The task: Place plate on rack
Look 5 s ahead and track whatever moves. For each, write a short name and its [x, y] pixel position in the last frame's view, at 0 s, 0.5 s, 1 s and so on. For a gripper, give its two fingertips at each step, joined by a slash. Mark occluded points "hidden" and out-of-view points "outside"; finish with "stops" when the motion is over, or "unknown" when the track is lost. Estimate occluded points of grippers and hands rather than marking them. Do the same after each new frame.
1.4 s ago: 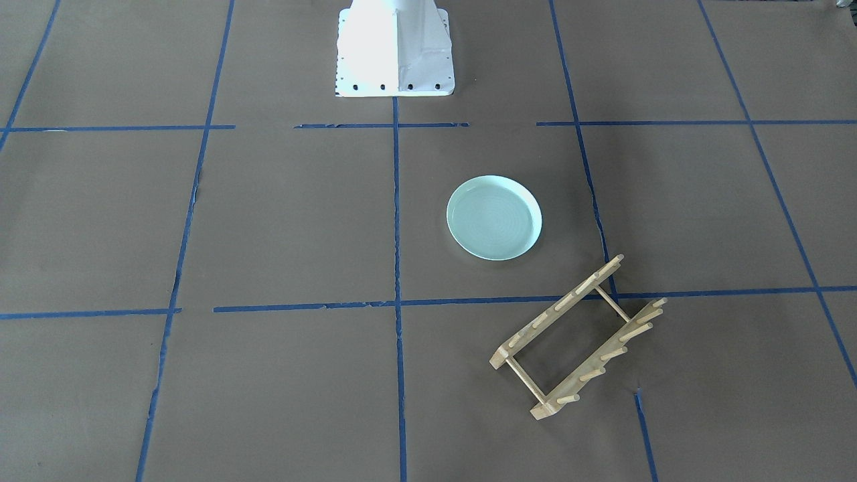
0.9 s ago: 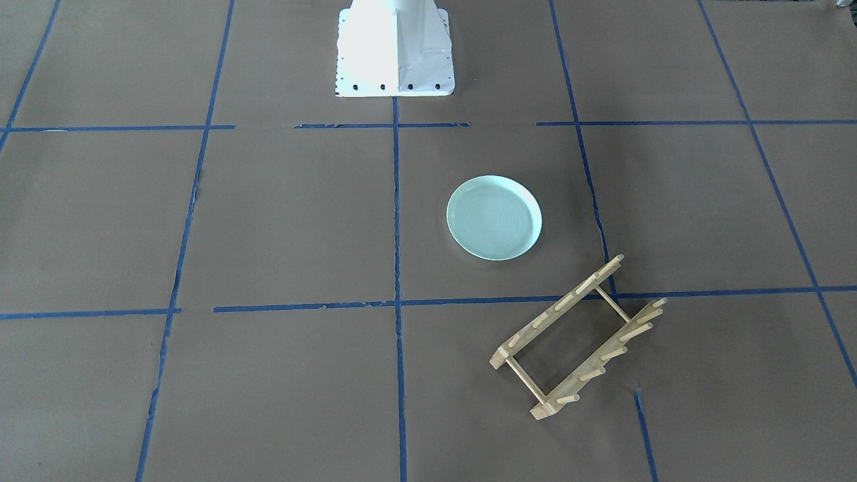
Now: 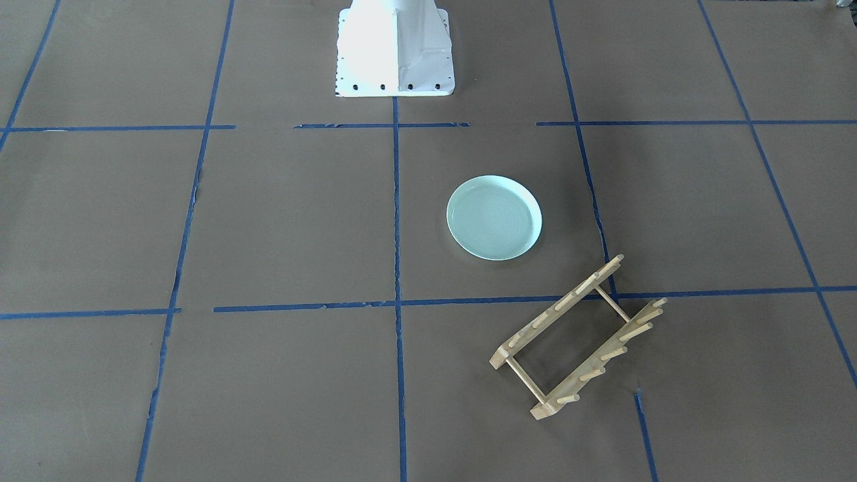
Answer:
robot's left gripper: outside outside outside [830, 192]/[784, 186] [672, 211]/[630, 213] [541, 202]/[494, 208] [482, 216]/[437, 225] [472, 219]/[434, 225] [463, 222]/[443, 225] [461, 226]/[443, 228] [452, 231]/[449, 232]

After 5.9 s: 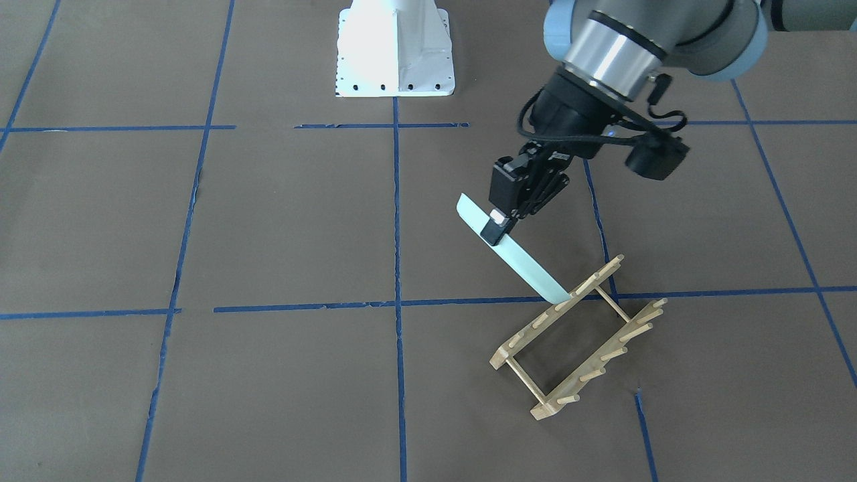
light blue plate: [514, 249] [581, 296] [597, 324] [600, 345] [584, 343] [577, 345] [572, 349] [564, 353] stops
robot's left gripper: [490, 242]/[489, 242] [587, 287]/[587, 287] [630, 329]/[630, 329] [598, 326]/[597, 326] [582, 329]/[582, 329] [569, 332]/[568, 332] [569, 336]/[568, 336] [571, 339]/[565, 338] [622, 333]/[596, 334] [755, 283]/[710, 281] outside/[834, 224]

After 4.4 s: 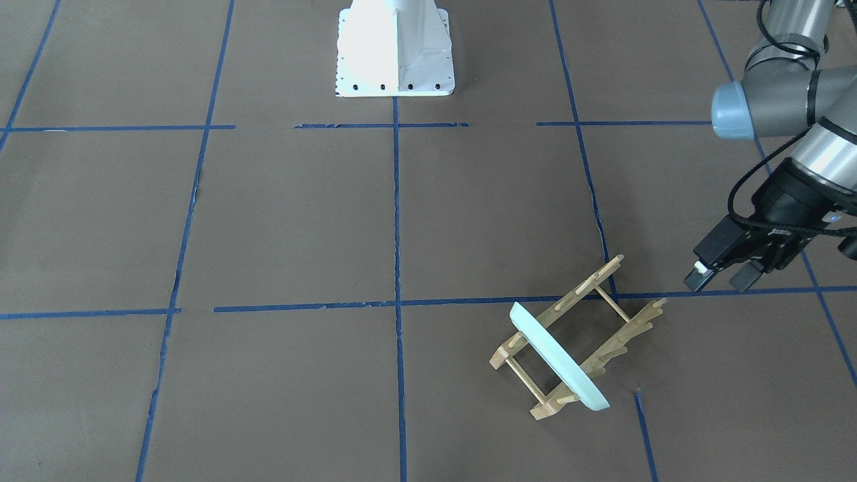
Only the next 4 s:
robot's left gripper: [733, 291]/[690, 289] outside/[819, 233] outside outside outside outside outside outside outside

